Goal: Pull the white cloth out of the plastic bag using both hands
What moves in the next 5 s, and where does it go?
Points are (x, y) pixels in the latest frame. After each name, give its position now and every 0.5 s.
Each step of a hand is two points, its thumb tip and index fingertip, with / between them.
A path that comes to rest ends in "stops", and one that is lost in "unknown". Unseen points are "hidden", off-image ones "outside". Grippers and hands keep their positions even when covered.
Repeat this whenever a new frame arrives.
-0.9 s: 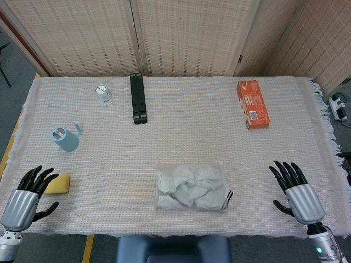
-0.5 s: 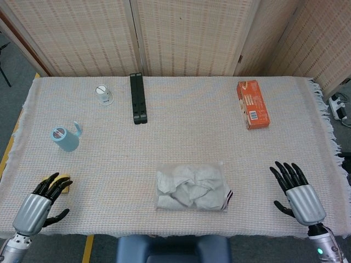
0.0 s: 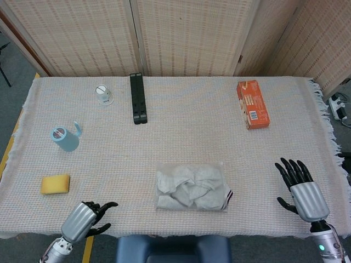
left robot hand: (110, 225)/(117, 204) (143, 221)/(145, 212) (152, 210)/(156, 202) (158, 208)/(161, 202) (160, 208)/(162, 203) (159, 208)/(161, 204) (158, 207)/(159, 204) (157, 206)/(159, 202) (156, 204)/(158, 201) stops
right robot hand: (278, 198)/(275, 163) (280, 196)/(278, 161) (282, 194)/(281, 159) (283, 194)/(282, 159) (281, 195)/(279, 160) (263, 198)/(259, 174) (244, 199)/(240, 187) (233, 199)/(230, 190) (228, 198)/(225, 191) stops

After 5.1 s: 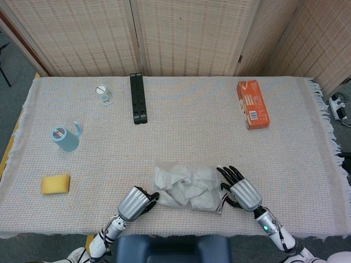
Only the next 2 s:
translucent plastic bag: (188, 187) (187, 186) (185, 184) (164, 170) (148, 165)
white cloth with striped trim: (189, 187) (188, 187) (191, 186) (211, 181) (229, 177)
left robot hand: (156, 202)/(157, 199) (154, 200)/(156, 197) (150, 195)/(151, 192) (127, 176)/(128, 173) (111, 171)/(112, 168)
right robot hand: (225, 197)/(222, 190) (224, 196)/(222, 191) (234, 192)/(230, 187) (260, 182)/(255, 173) (280, 174)/(276, 164)

